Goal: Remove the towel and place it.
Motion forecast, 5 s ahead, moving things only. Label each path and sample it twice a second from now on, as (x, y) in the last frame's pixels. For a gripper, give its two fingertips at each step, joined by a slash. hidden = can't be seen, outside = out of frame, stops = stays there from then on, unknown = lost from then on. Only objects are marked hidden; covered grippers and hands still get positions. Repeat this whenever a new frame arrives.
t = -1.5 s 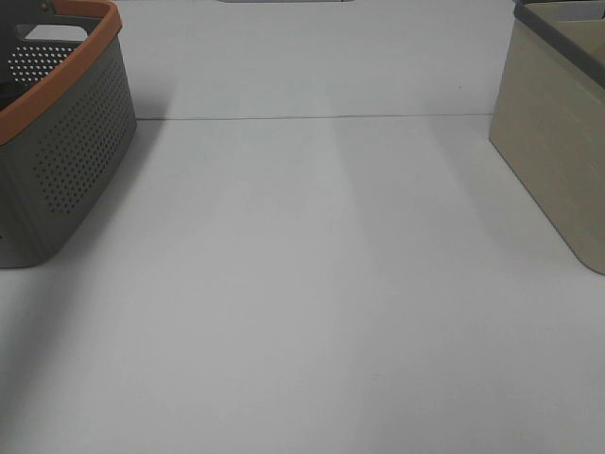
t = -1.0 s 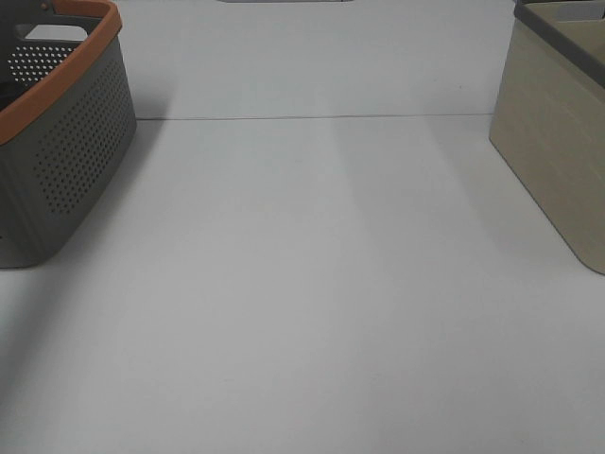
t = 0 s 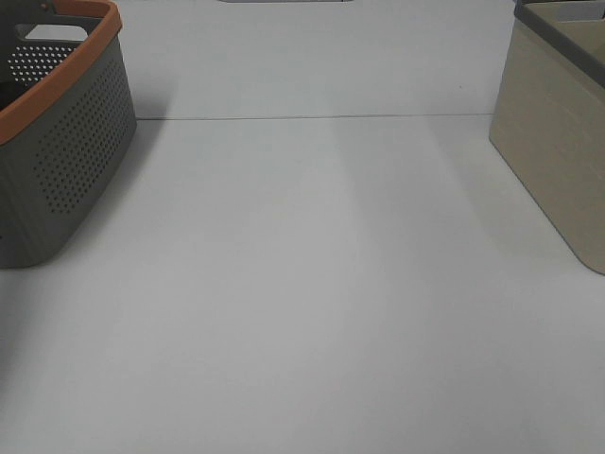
dark grey towel: (9, 94) (9, 94) (9, 94) (8, 91) (6, 83) (20, 78) (79, 49) (138, 21) (186, 21) (223, 46) (253, 68)

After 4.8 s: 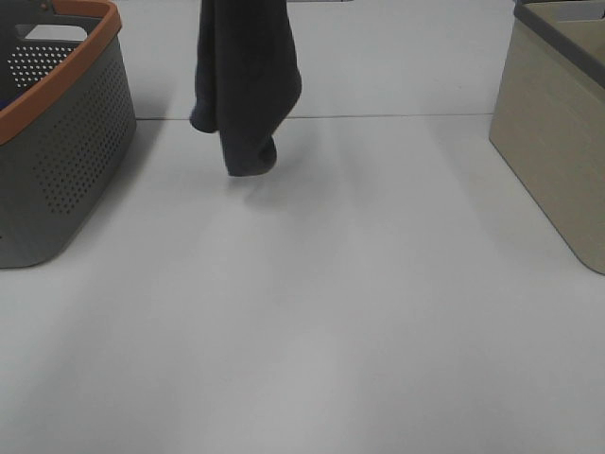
dark grey towel: (246, 61) (263, 76) (253, 83) (289, 83) (340, 68) (287, 97) (320, 99) (286, 99) (306, 97) (301, 104) (297, 100)
right gripper: outside outside (470, 173)/(527, 130) (462, 151)/(521, 110) (458, 118)/(520, 82) (386, 135)/(429, 95) (348, 167)/(377, 128) (339, 153)/(362, 123) (337, 151)/(358, 117) (339, 142)/(348, 128) (365, 124)/(369, 116)

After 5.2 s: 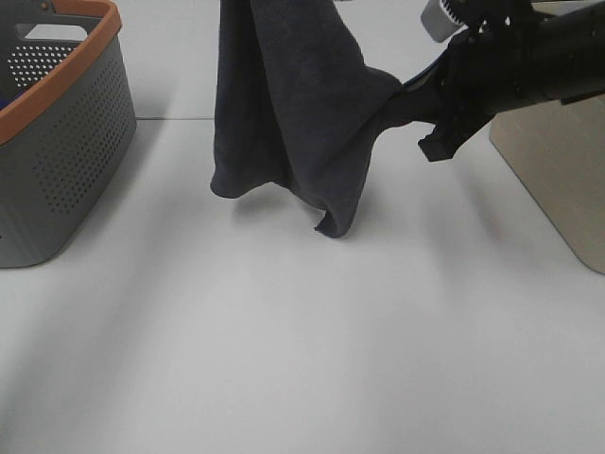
dark grey towel: (296, 96) (344, 91) (358, 81) (335, 74) (314, 51) (306, 84) (302, 148) (300, 191) (298, 200) (293, 208) (288, 217)
left gripper: outside outside outside outside outside (176, 100)/(177, 93) (171, 143)/(172, 136) (163, 215)/(165, 207) (164, 238)/(165, 228) (194, 202)/(189, 173) (224, 165)/(213, 117)
right gripper: (380, 114)/(384, 106) (459, 65)/(462, 56) outside (438, 5)/(437, 0) outside (430, 115)/(431, 108) (428, 166)/(429, 159) (426, 244)/(426, 237) (429, 248)/(428, 239) (435, 215)/(428, 195) (441, 181)/(427, 151)

